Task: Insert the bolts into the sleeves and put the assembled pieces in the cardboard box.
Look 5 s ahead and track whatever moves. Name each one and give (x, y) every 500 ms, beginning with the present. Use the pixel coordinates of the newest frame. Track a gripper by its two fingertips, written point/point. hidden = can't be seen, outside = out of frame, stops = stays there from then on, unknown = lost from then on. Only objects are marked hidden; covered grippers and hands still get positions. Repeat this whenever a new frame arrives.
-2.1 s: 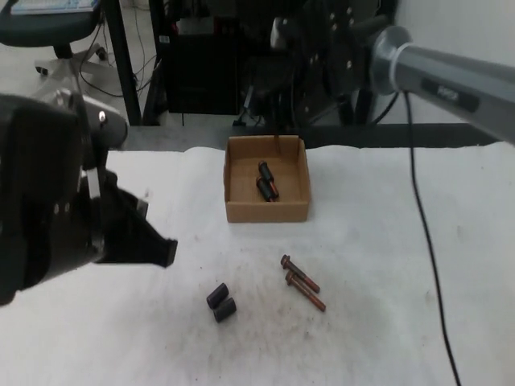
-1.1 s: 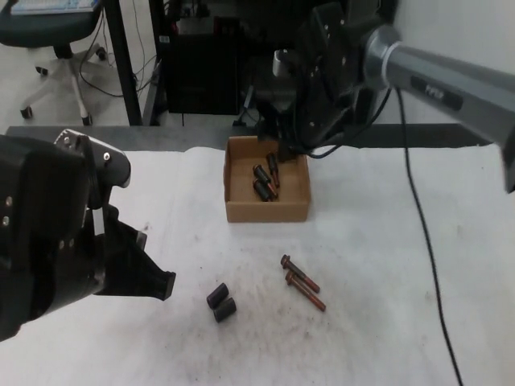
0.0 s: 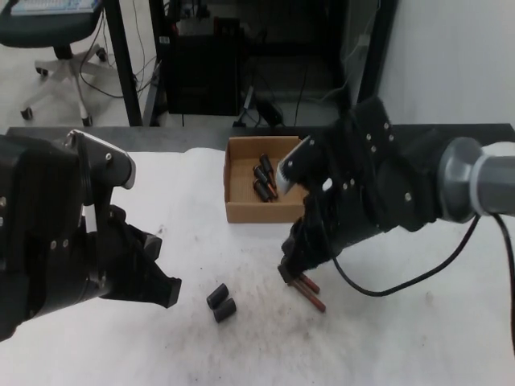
rusty bolt: (299, 273) (299, 273) (299, 273) (298, 272) (295, 270) (290, 269) (286, 273) (286, 273) (286, 273) (286, 273) (285, 260)
rusty bolt: (305, 291) (305, 291) (305, 291) (302, 298) (298, 309) (295, 318) stops
right gripper: (286, 246)/(295, 268) (295, 249)/(305, 273) (299, 257)/(308, 281) (300, 262)/(308, 287) (299, 265)/(306, 291) (296, 270)/(301, 294) (289, 272)/(293, 286) (281, 254)/(287, 274) (282, 260)/(288, 282) (282, 265)/(285, 280) (273, 250)/(273, 264)

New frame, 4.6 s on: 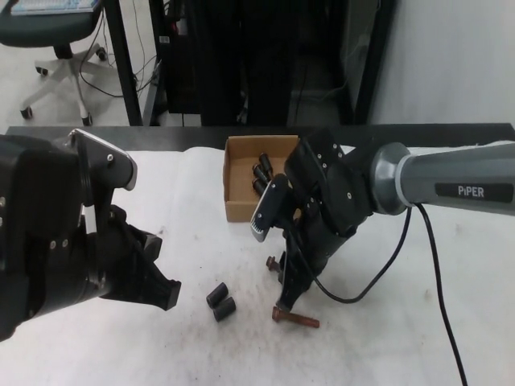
rusty bolt: (286, 273) (285, 257) (286, 269) (286, 269) (286, 269) (287, 266) (291, 270) (302, 231) (319, 164) (345, 112) (407, 123)
left gripper: (121, 212)/(158, 241) (121, 216)/(158, 244) (121, 229)/(157, 257) (121, 224)/(158, 252) (121, 224)/(158, 252) (121, 224)/(158, 252) (121, 224)/(158, 252) (130, 220)/(169, 251) (145, 212)/(187, 250) (164, 212)/(207, 252) (206, 243)/(229, 266)
right gripper: (282, 266)/(284, 279) (270, 246)/(270, 260) (274, 253)/(273, 266) (274, 253)/(273, 265) (274, 253)/(273, 265) (275, 252)/(274, 265) (278, 255)/(276, 268) (290, 214)/(290, 227) (309, 142)/(311, 155) (336, 86)/(339, 100) (400, 89)/(399, 107)

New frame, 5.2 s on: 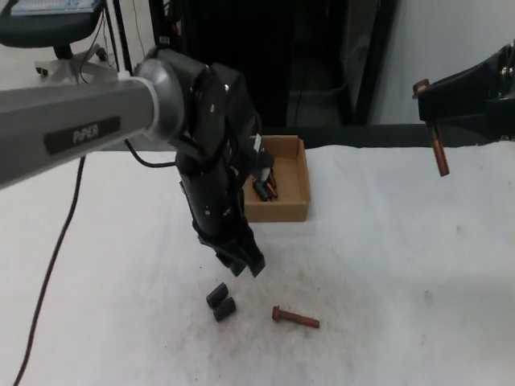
rusty bolt: (431, 127) (431, 127) (429, 140) (426, 162) (425, 157) (425, 157) (426, 123) (397, 75) (339, 42) (257, 27) (248, 9)
black sleeve: (217, 295) (217, 295) (217, 295) (217, 295) hidden hidden hidden hidden (220, 117) (235, 127) (241, 133)
black sleeve: (224, 310) (224, 310) (224, 310) (224, 310) (226, 314) (225, 313) (241, 335) stops
left gripper: (222, 256)/(238, 271) (215, 269)/(229, 283) (211, 280)/(225, 294) (210, 289)/(224, 303) (212, 299)/(224, 311) (212, 301)/(223, 311) (290, 173)/(303, 186) (238, 137)/(254, 157) (215, 120)/(233, 143) (232, 131)/(250, 152) (237, 137)/(257, 157)
right gripper: (425, 91)/(423, 110) (425, 91)/(423, 110) (422, 105)/(421, 123) (418, 128)/(416, 146) (418, 123)/(416, 141) (418, 123)/(416, 141) (422, 88)/(419, 106) (393, 35)/(392, 53) (335, 2)/(332, 19) (252, 0)/(245, 10) (245, 0)/(237, 4)

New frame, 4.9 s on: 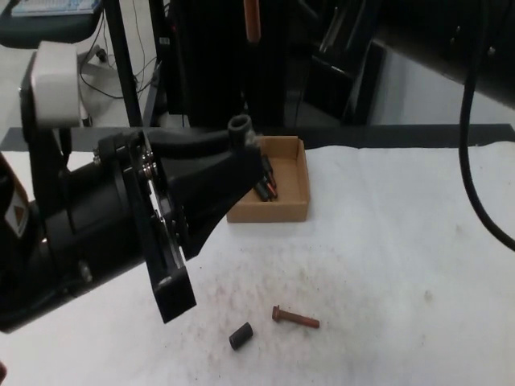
rusty bolt: (249, 0) (243, 47) (242, 40) (228, 100) (252, 254) (272, 378) hidden hidden hidden hidden hidden
black sleeve: (242, 135) (237, 125) (248, 143) (249, 150) (250, 184) (241, 215) (193, 239) (145, 262) (143, 265) (143, 271) (142, 272)
left gripper: (238, 139)/(257, 159) (233, 129)/(253, 148) (243, 146)/(263, 164) (243, 158)/(264, 174) (244, 188)/(263, 206) (236, 217)/(252, 236) (190, 239)/(203, 255) (143, 261)/(154, 275) (142, 263)/(152, 277) (141, 269)/(151, 283) (141, 270)/(151, 285)
right gripper: (247, 0)/(239, 0) (237, 0)/(230, 20) (237, 0)/(229, 16) (223, 47)/(207, 73) (238, 112)/(227, 131) (252, 185)/(247, 197) (265, 285)/(264, 291) (278, 384)/(282, 384) (272, 384)/(275, 384) (275, 377)/(279, 384) (268, 382)/(273, 384)

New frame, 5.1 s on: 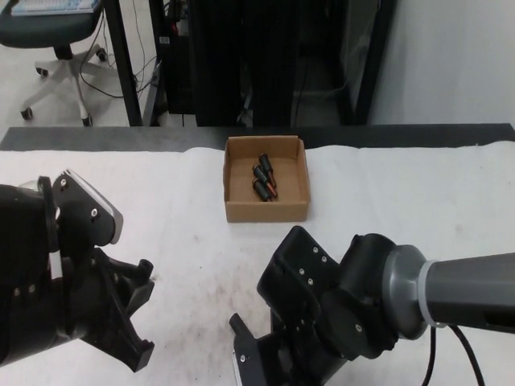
rusty bolt: hidden (263, 368) (265, 369) (267, 370) (271, 362) (275, 353) (275, 354) (274, 353) (275, 337) (276, 234) (249, 94)
black sleeve: (142, 272) (142, 272) (142, 272) (142, 272) (142, 272) (142, 272) (142, 272) (142, 272) (142, 271) (162, 243) (196, 191)
left gripper: (141, 270)/(151, 285) (141, 270)/(151, 285) (141, 270)/(151, 285) (141, 270)/(151, 285) (141, 270)/(151, 285) (141, 270)/(151, 285) (141, 270)/(151, 285) (141, 270)/(151, 285) (141, 270)/(151, 285) (161, 243)/(172, 259) (194, 191)/(206, 208)
right gripper: (266, 384)/(271, 384) (251, 330)/(260, 351) (255, 343)/(263, 362) (259, 355)/(266, 373) (263, 352)/(267, 369) (265, 340)/(266, 358) (264, 341)/(264, 357) (262, 341)/(261, 355) (260, 323)/(259, 337) (264, 214)/(262, 229) (245, 66)/(241, 84)

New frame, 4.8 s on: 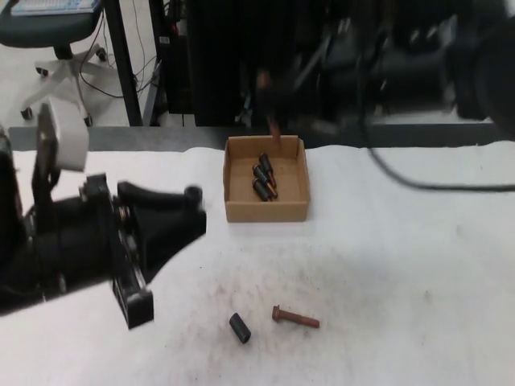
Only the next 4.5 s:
rusty bolt: (270, 110) (219, 71) (189, 50) (191, 57) (193, 65) (194, 73) (195, 87) (196, 107) (204, 121) (204, 126)
black sleeve: (192, 202) (200, 174) (205, 150) (204, 137) (203, 136) (202, 134) (201, 134) (201, 135) (205, 140) (205, 140)
left gripper: (191, 201)/(202, 220) (198, 175)/(212, 192) (202, 152)/(217, 169) (201, 140)/(216, 158) (201, 138)/(216, 156) (199, 135)/(215, 154) (198, 135)/(214, 154) (199, 135)/(214, 156) (201, 134)/(217, 156) (200, 129)/(216, 154)
right gripper: (266, 87)/(262, 104) (215, 35)/(210, 53) (185, 5)/(178, 25) (188, 10)/(179, 32) (190, 19)/(180, 42) (192, 27)/(181, 50) (193, 42)/(183, 65) (195, 63)/(183, 88) (202, 79)/(187, 109) (203, 85)/(186, 116)

